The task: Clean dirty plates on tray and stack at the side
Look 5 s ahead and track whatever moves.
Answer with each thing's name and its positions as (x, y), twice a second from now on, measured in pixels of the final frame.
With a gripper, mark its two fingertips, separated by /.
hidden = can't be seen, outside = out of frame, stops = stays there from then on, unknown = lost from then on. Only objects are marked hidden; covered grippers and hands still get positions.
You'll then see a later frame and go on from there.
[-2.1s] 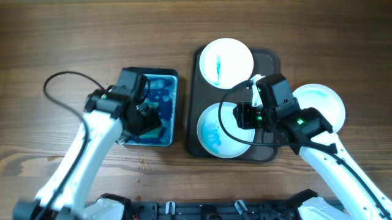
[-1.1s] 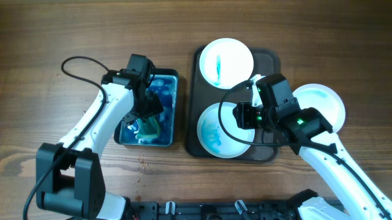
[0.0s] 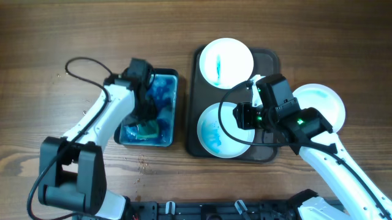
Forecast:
green sponge: (147, 125) (157, 112) (166, 99) (185, 97) (209, 112) (215, 114) (223, 112) (226, 122) (203, 117) (174, 110) (145, 103)
white plate with blue smudge: (225, 130) (225, 130) (225, 130) (222, 123) (221, 116) (221, 116) (221, 114) (220, 115) (217, 113) stops
robot's left gripper: (138, 122)/(149, 118) (145, 129)/(145, 129) (150, 94)/(150, 93) (186, 97)/(186, 97) (215, 114)/(215, 114) (199, 113)/(199, 113) (228, 113)/(229, 113) (226, 128)/(226, 128) (194, 116)/(195, 116) (199, 108)/(199, 108) (143, 102)/(143, 102)
robot's right gripper: (234, 112)/(248, 111) (248, 108)/(263, 110) (247, 117)/(258, 117) (246, 119)/(246, 119) (246, 119)/(246, 119) (245, 119)/(245, 119) (246, 120)/(246, 120) (246, 120)/(246, 120) (242, 121)/(242, 121) stops

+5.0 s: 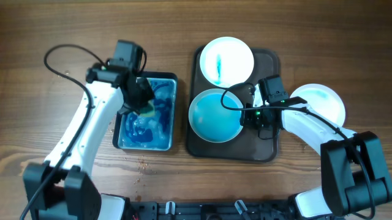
green sponge: (145, 103) (148, 126) (147, 124) stops
white plate with blue smudge: (216, 116) (216, 116) (222, 120) (215, 101) (163, 88) (155, 77) (154, 77) (152, 81) (152, 81) (152, 72) (159, 73)
robot's left gripper: (143, 102)/(143, 102) (139, 128)/(153, 122) (132, 115)/(160, 103) (110, 120)/(136, 102) (81, 131)/(101, 105) stops
robot's right gripper: (242, 121)/(242, 121) (242, 121)/(242, 121) (249, 127)/(249, 127) (241, 88)/(241, 88) (189, 74)/(189, 74) (177, 71)/(178, 71) (177, 78)/(177, 78) (168, 79)/(168, 79) (171, 72)/(171, 72) (169, 69)/(170, 69) (169, 69)/(170, 69)

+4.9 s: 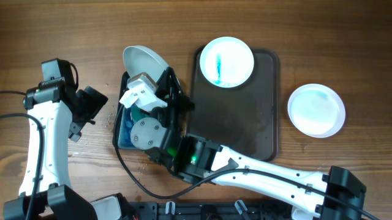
white plate with blue smudge: (151, 73) (189, 71) (226, 68) (278, 69) (318, 103) (317, 110) stops
white plate with blue streak: (227, 62) (227, 62) (227, 62) (227, 62) (227, 62) (227, 62) (226, 63) (226, 66) (229, 86) (231, 104) (229, 121)
robot's left gripper: (81, 131)/(101, 105) (81, 131)/(101, 105) (81, 131)/(101, 105) (81, 131)/(101, 105) (81, 131)/(101, 105) (81, 131)/(101, 105) (81, 131)/(101, 105) (81, 131)/(101, 105) (81, 131)/(101, 105) (76, 131)/(97, 106) (103, 125)/(120, 99)
robot's right gripper: (169, 69)/(170, 69) (174, 70)/(175, 70) (197, 73)/(198, 73) (319, 77)/(319, 77) (344, 122)/(344, 122) (298, 74)/(312, 80) (245, 59)/(260, 57) (248, 65)/(253, 65) (253, 83)/(254, 83) (264, 100)/(264, 100) (253, 120)/(263, 122)

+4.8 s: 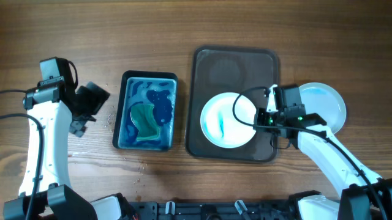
green sponge: (145, 122) (145, 122) (146, 123) (147, 125) (147, 123) (148, 118) (149, 117) (149, 116) (148, 119) (150, 114) (152, 104)
robot's left gripper: (88, 125)/(106, 99) (123, 127)/(144, 106) (136, 125)/(153, 116) (147, 134)/(148, 134) (140, 114)/(149, 110) (142, 111)/(147, 109) (132, 112)/(155, 106) (142, 100)/(150, 98) (130, 104)/(154, 98) (144, 117)/(154, 114) (147, 119)/(147, 119)
robot's right gripper: (256, 119)/(257, 119) (254, 105)/(266, 105) (252, 108)/(264, 108) (252, 110)/(264, 110) (252, 110)/(263, 110) (252, 110)/(263, 110) (251, 110)/(263, 111) (251, 110)/(263, 111) (251, 110)/(263, 111) (251, 110)/(263, 111) (260, 107)/(273, 110)

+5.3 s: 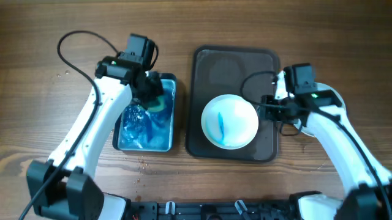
green sponge: (154, 98) (193, 101) (223, 113) (217, 112) (223, 105) (236, 117) (218, 109) (215, 107) (235, 114) (215, 113) (191, 118)
white plate with blue streak: (230, 122) (229, 118) (228, 117) (228, 116) (229, 112) stops
robot's left gripper: (153, 94)/(153, 94) (198, 101)/(198, 101) (233, 114)/(233, 114) (207, 111)/(207, 111) (230, 108)/(231, 108) (235, 125)/(235, 125) (201, 109)/(201, 109) (223, 103)/(223, 103) (243, 120)/(243, 120) (209, 117)/(209, 117) (202, 105)/(202, 105)
robot's right gripper: (257, 111)/(271, 113) (254, 117)/(255, 117) (254, 117)/(254, 117) stops

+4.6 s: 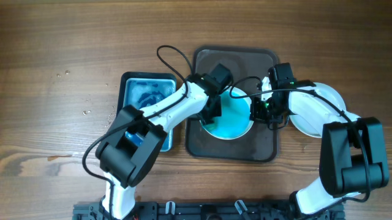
green sponge: (209, 112) (186, 120) (162, 127) (152, 129) stops
white plate with blue streak: (226, 113) (227, 112) (229, 111) (202, 104) (158, 94) (150, 88) (155, 86) (157, 87) (155, 85) (154, 85) (171, 78)
robot's left gripper: (205, 115)/(205, 115) (190, 102)/(190, 102) (145, 121)/(148, 120) (121, 117)/(140, 104) (86, 119)/(114, 95) stops
robot's right gripper: (252, 118)/(252, 118) (251, 117)/(252, 117) (257, 118)/(257, 118) (228, 97)/(228, 97) (181, 87)/(182, 86) (173, 81)/(173, 81) (171, 79)/(172, 79) (171, 79)/(172, 79) (170, 78)/(171, 78) (170, 78)/(171, 78) (182, 73)/(182, 72)

